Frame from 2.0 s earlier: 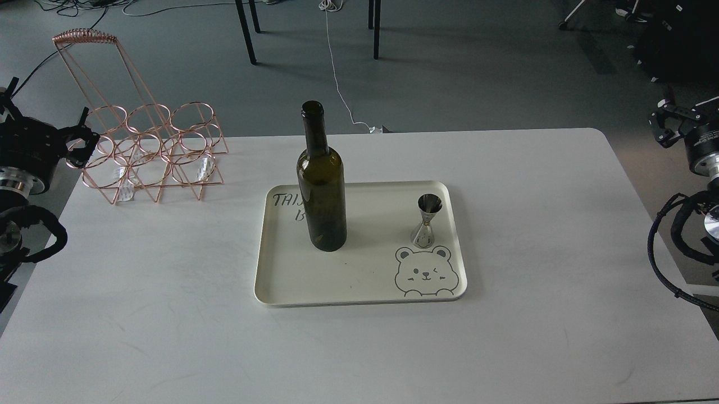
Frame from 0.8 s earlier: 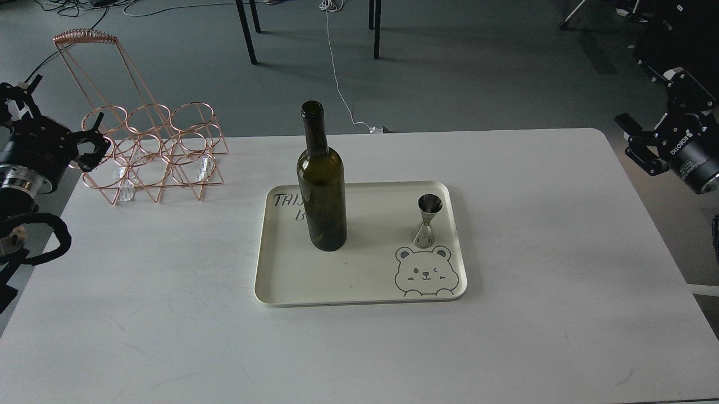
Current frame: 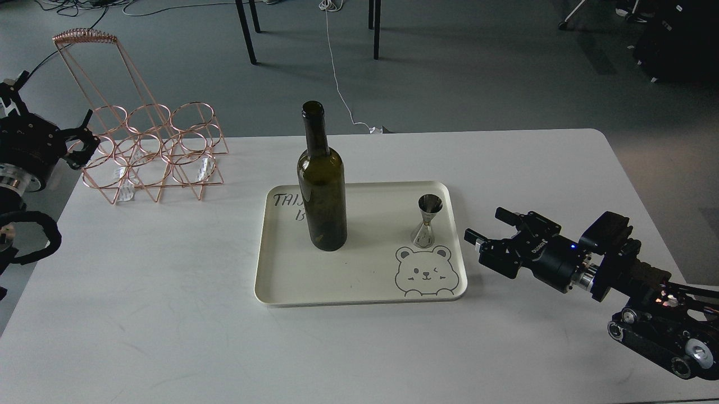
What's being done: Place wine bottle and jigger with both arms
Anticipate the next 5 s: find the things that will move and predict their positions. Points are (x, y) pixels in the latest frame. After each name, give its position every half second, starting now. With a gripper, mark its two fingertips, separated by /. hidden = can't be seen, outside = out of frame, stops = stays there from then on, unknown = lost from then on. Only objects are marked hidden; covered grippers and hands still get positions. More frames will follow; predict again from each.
steel jigger: (427, 221) (427, 221) (429, 221) (431, 222) (453, 201) (545, 190) (579, 223) (567, 225) (560, 222) stops
robot's left gripper: (22, 76)/(82, 108) (13, 74)/(74, 106) (11, 72)/(73, 105) (12, 71)/(74, 103) (2, 68)/(65, 101) outside/(63, 100) (5, 68)/(67, 101) (4, 68)/(67, 101) (0, 66)/(64, 99) outside/(63, 99) outside/(50, 95)
robot's right gripper: (473, 234)/(501, 215) (425, 235)/(447, 215) (408, 222)/(420, 211) (416, 217)/(416, 217) (433, 185)/(433, 184) (537, 169)/(537, 169) (566, 207)/(569, 207) (548, 208)/(559, 205) (544, 210)/(558, 207) (542, 222)/(573, 214) (567, 243)/(602, 234)

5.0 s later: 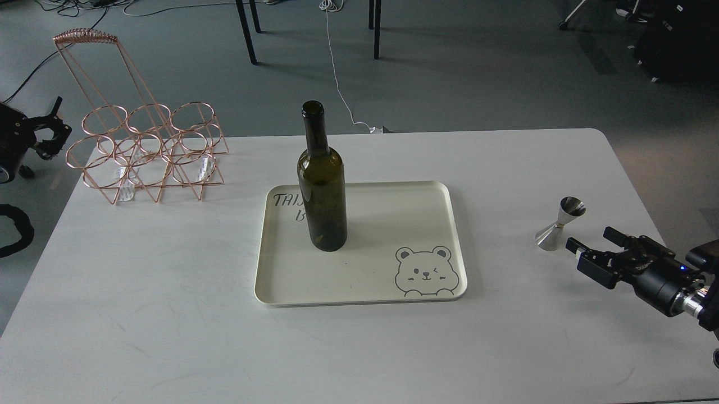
robot's left gripper: outside/(50, 95) outside/(39, 92) outside/(32, 82) outside/(17, 17) outside (285, 57)/(248, 39) (339, 126)/(304, 92) (339, 139)/(310, 112) (336, 139)/(321, 125) (329, 134)/(319, 125) (327, 129)/(320, 124)
robot's right gripper: (570, 243)/(604, 233) (639, 106)/(681, 103) outside/(654, 2) outside/(651, 18) outside/(673, 36) outside/(682, 35) outside/(682, 35) outside/(688, 33) outside/(694, 32) stops

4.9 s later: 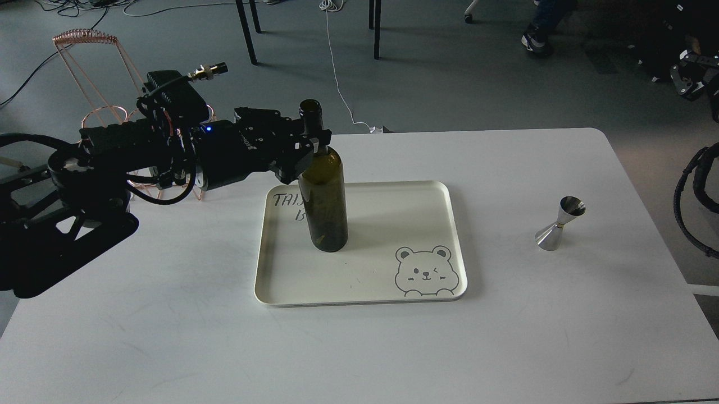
dark green wine bottle: (321, 184) (302, 148) (222, 85) (165, 72) (151, 74) (157, 82) (166, 99) (172, 112) (172, 125) stops
robot's left gripper: (328, 132)/(319, 125) (301, 91)/(298, 88) (201, 13)/(196, 10) outside outside (139, 7)/(134, 5) (151, 35)/(144, 32) (161, 55)/(149, 50) (170, 62)/(132, 47) outside outside
robot's right gripper: outside/(695, 32) outside/(698, 32) outside/(697, 31) outside/(698, 30) outside/(704, 32) outside/(705, 31) outside/(703, 31) outside/(703, 31) outside/(703, 32) outside/(706, 31) outside

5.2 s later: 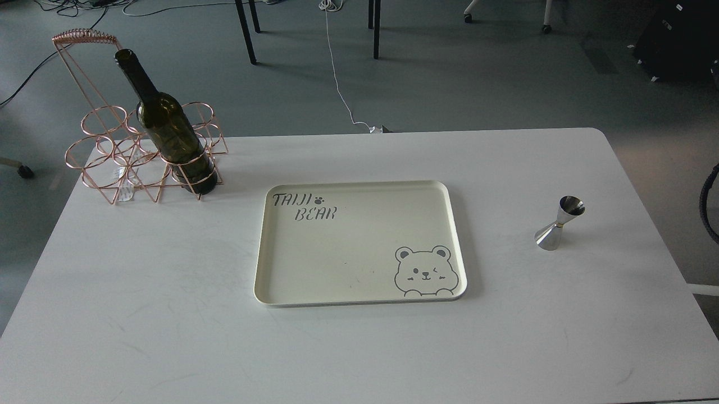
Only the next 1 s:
robot's left gripper: outside outside outside/(18, 103)
robot's right gripper: outside outside/(709, 59) outside/(686, 91)

